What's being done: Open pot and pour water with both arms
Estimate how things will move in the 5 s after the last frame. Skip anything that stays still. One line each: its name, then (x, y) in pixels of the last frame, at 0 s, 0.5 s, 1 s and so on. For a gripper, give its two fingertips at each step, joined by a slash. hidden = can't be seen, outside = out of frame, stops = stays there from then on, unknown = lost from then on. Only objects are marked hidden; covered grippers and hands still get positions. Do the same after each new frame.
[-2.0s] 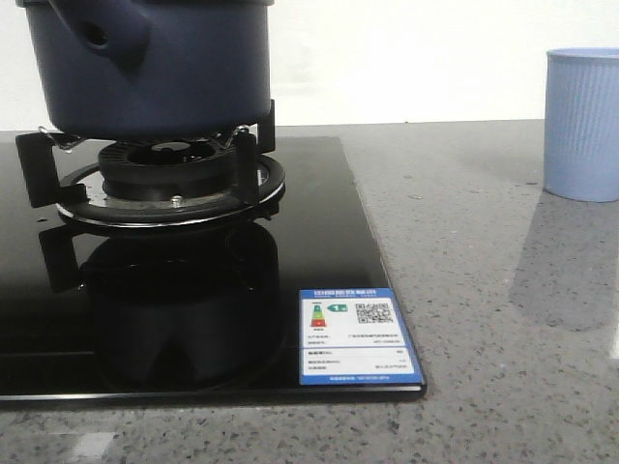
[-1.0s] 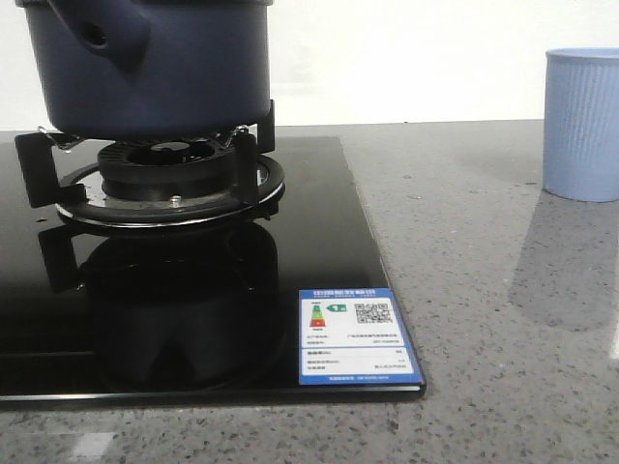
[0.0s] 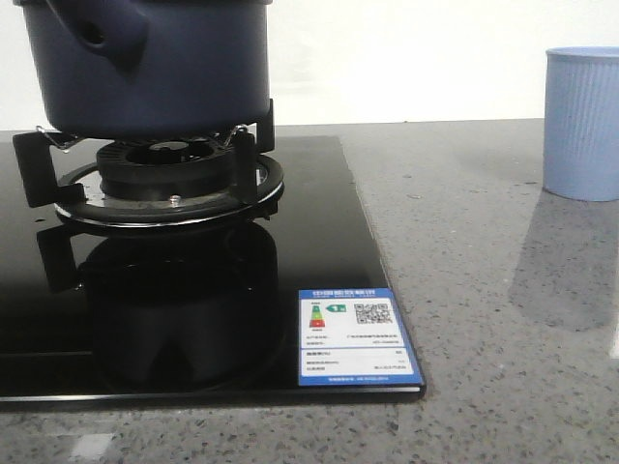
light blue ribbed cup: (588, 123) (588, 123) (588, 123) (588, 123) (588, 123) (588, 123) (588, 123) (588, 123) (588, 122) (589, 120) (570, 61)
right black gripper: outside outside outside outside outside outside outside (586, 112)/(617, 103) (558, 154)/(617, 142) (547, 151)/(617, 139) (526, 90)/(600, 80)

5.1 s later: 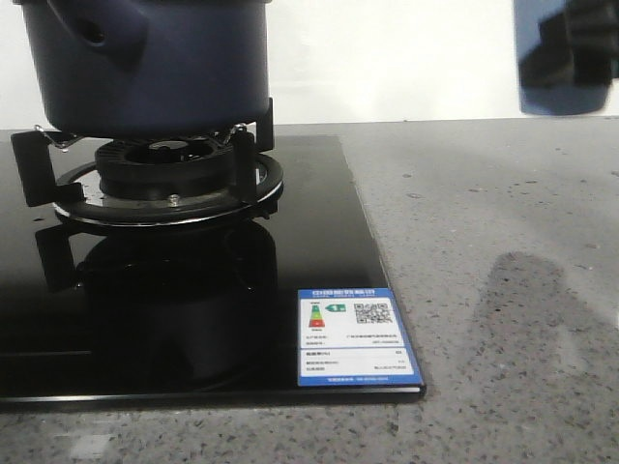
light blue ribbed cup: (565, 44) hidden hidden (322, 2) hidden hidden hidden hidden hidden hidden hidden

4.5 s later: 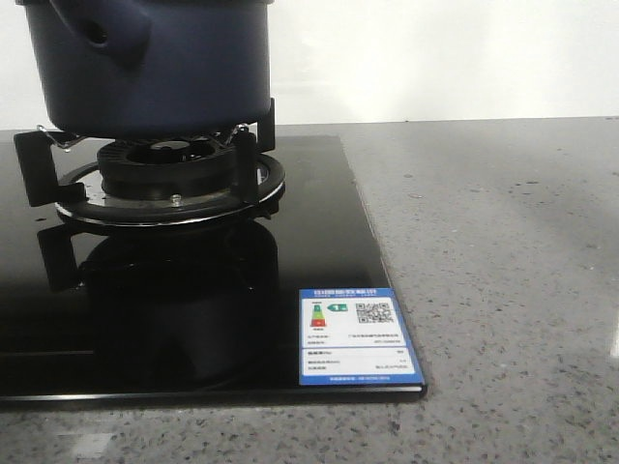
light blue ribbed cup: hidden hidden (582, 102) (575, 113) (572, 117) stops
right black gripper: outside outside (546, 135)/(607, 126) (536, 145)/(601, 135) (534, 150)/(607, 139) (570, 160)/(617, 147) outside outside outside outside outside

